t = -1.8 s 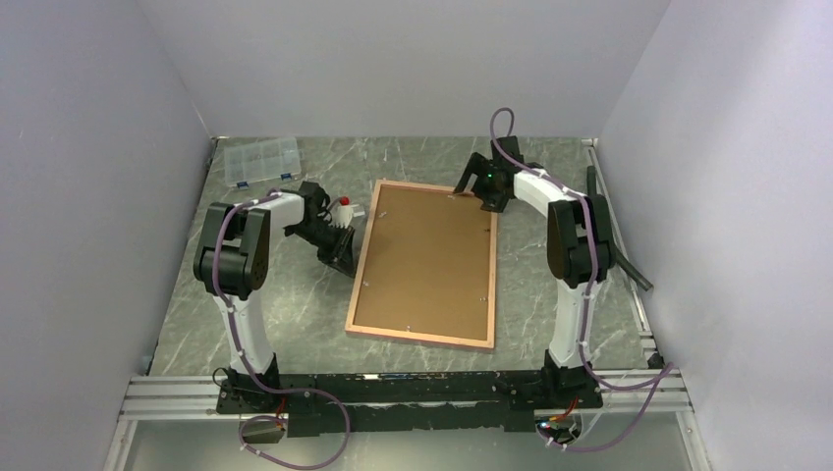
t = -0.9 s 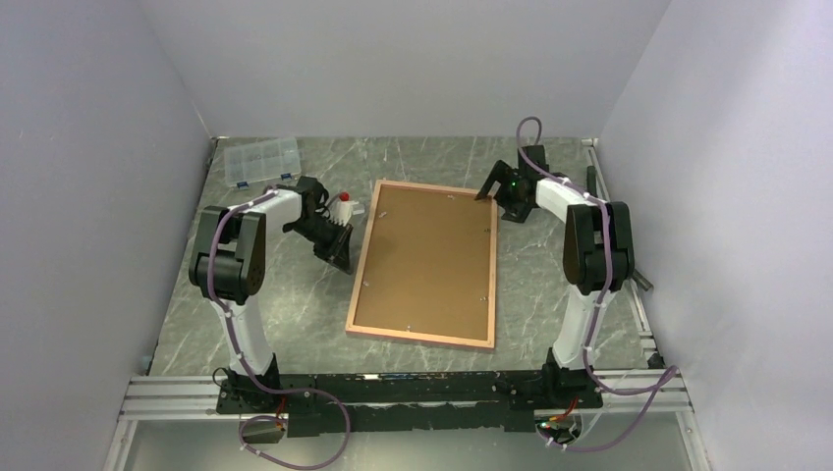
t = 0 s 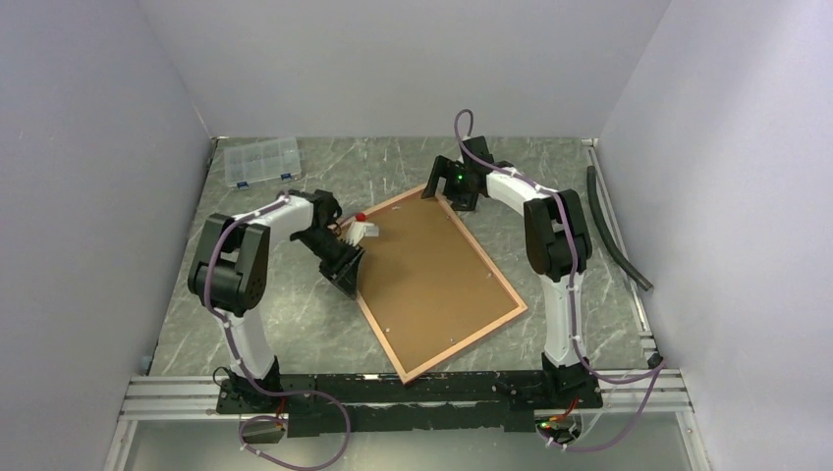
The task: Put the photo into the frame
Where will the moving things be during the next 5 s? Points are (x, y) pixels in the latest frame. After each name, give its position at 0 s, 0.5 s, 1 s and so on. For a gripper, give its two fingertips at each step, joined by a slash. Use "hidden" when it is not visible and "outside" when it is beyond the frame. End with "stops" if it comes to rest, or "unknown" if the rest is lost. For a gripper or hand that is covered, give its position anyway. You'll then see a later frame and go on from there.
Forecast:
robot's left gripper: (350, 293)/(355, 297) (309, 226)/(317, 228) (319, 233)/(323, 233) stops
robot's right gripper: (423, 197)/(450, 208) (413, 199)/(441, 207) (354, 251)/(378, 251) (344, 251)/(362, 251) (338, 257)/(352, 258) (337, 258)/(350, 259) (334, 258)/(347, 259) stops

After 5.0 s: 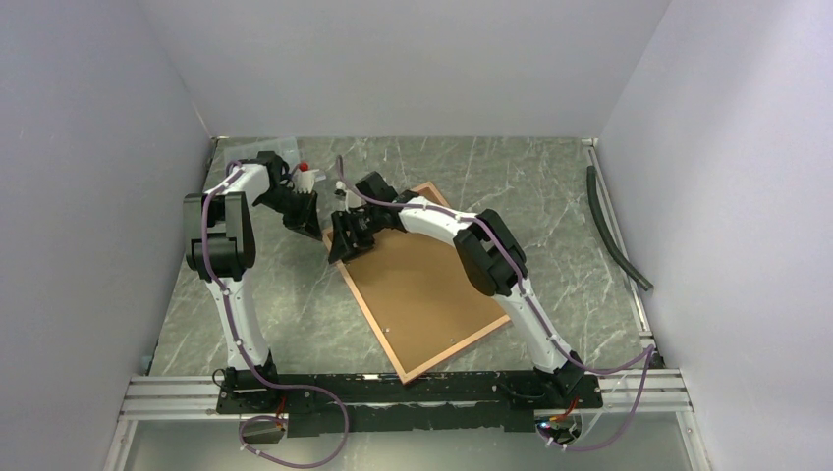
robot's left gripper: (322, 238)/(323, 238) (321, 222)/(326, 223) (332, 223)/(337, 225) (333, 223)/(338, 224) (330, 233)/(334, 235) (319, 275)/(322, 276) (316, 264)/(323, 266) (332, 248)/(336, 247) (337, 254)/(338, 253) stops
robot's right gripper: (330, 263)/(343, 261) (401, 198)/(427, 206) (481, 248)/(512, 268) (488, 309)/(519, 333) (479, 295)/(507, 319) (486, 254)/(515, 275) (487, 229)/(516, 249) (426, 211)/(453, 223) (364, 227)/(378, 232) (350, 236)/(364, 241) (343, 235)/(356, 241)

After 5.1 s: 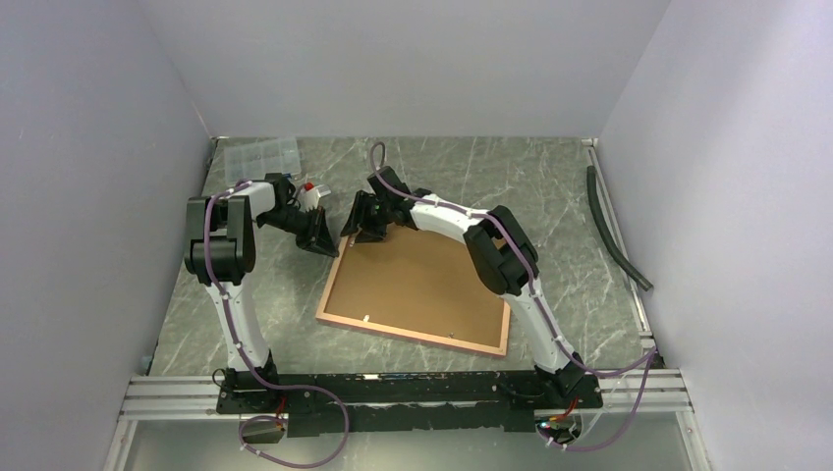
robot's left gripper: (338, 255)/(338, 255) (338, 255)/(338, 255) (337, 255)/(338, 254) (337, 255)/(338, 254) (337, 255)/(338, 254) (337, 255)/(338, 254) (337, 255)/(338, 254) (337, 254)/(338, 254) (335, 254)/(336, 254) (292, 235)/(314, 234) (272, 236)/(297, 245)
robot's right gripper: (342, 235)/(355, 241) (338, 234)/(349, 240) (341, 230)/(355, 236) (345, 239)/(359, 245) (342, 240)/(355, 245) (341, 238)/(353, 245) (340, 238)/(351, 244) (339, 237)/(351, 243) (336, 237)/(353, 243) (375, 303)/(394, 285) (392, 344)/(407, 321)

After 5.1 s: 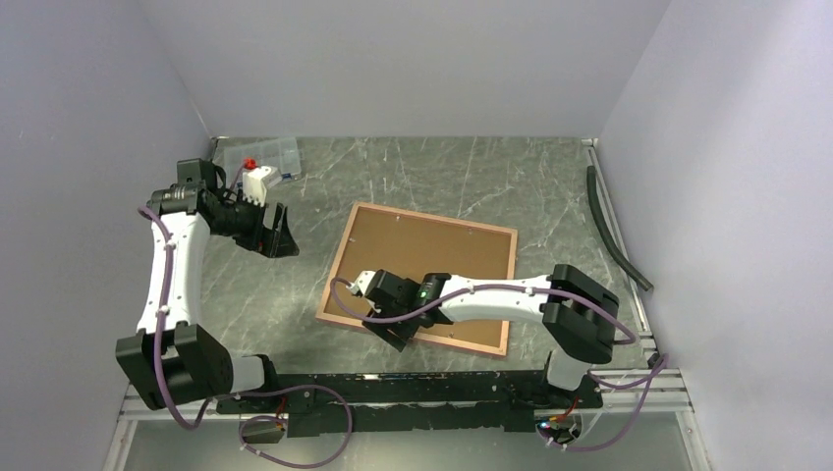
pink picture frame with photo: (424, 275) (424, 275) (415, 269) (400, 263) (392, 257) (393, 249) (392, 239) (389, 233) (393, 217) (424, 194) (454, 195)
robot's left gripper: (273, 240)/(298, 250) (283, 253)/(304, 269) (292, 259)/(302, 298) (305, 249)/(304, 287) (323, 250)/(320, 263) (327, 241)/(326, 245) (327, 232)/(326, 237) (327, 228)/(326, 233) (304, 178)/(316, 221) (246, 160)/(273, 187) (256, 193)/(280, 211)
robot's right gripper: (393, 341)/(406, 319) (400, 332)/(402, 328) (374, 313)/(377, 308) (351, 285)/(354, 281) (345, 271)/(348, 268) (348, 266)/(368, 240) (380, 274)/(392, 235) (375, 253)/(381, 233) (373, 227)/(378, 217) (429, 150)/(437, 148) (461, 150)/(468, 151)

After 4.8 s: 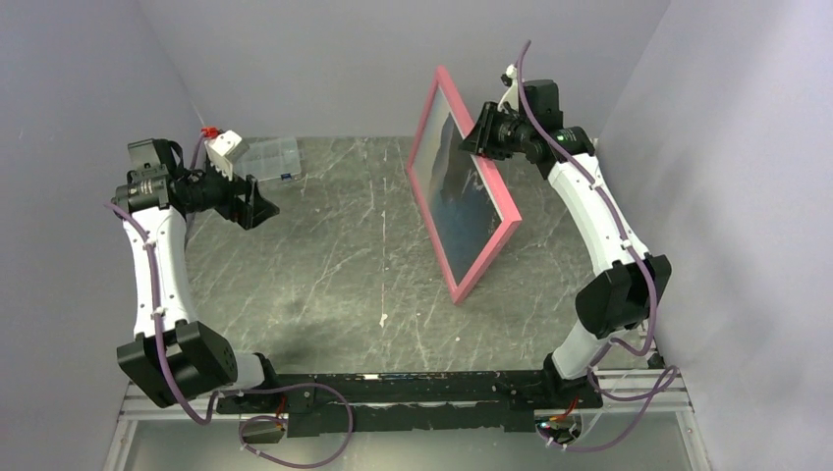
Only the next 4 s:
pink picture frame with photo: (456, 191) (445, 206) (413, 237) (404, 248) stops
robot's left gripper: (254, 189)/(278, 208) (260, 205)/(284, 219) (269, 243)/(292, 249) (270, 255)/(295, 262) (270, 254)/(295, 260) (268, 240)/(295, 244) (268, 243)/(297, 242) (260, 238)/(292, 235) (261, 232)/(293, 229)
robot's right gripper: (460, 149)/(468, 150) (468, 180)/(475, 182) (456, 234)/(462, 237) (448, 247)/(457, 253) (449, 234)/(473, 246) (502, 220)/(536, 235) (539, 223)/(573, 239) (545, 241)/(580, 255) (540, 227)/(575, 238)

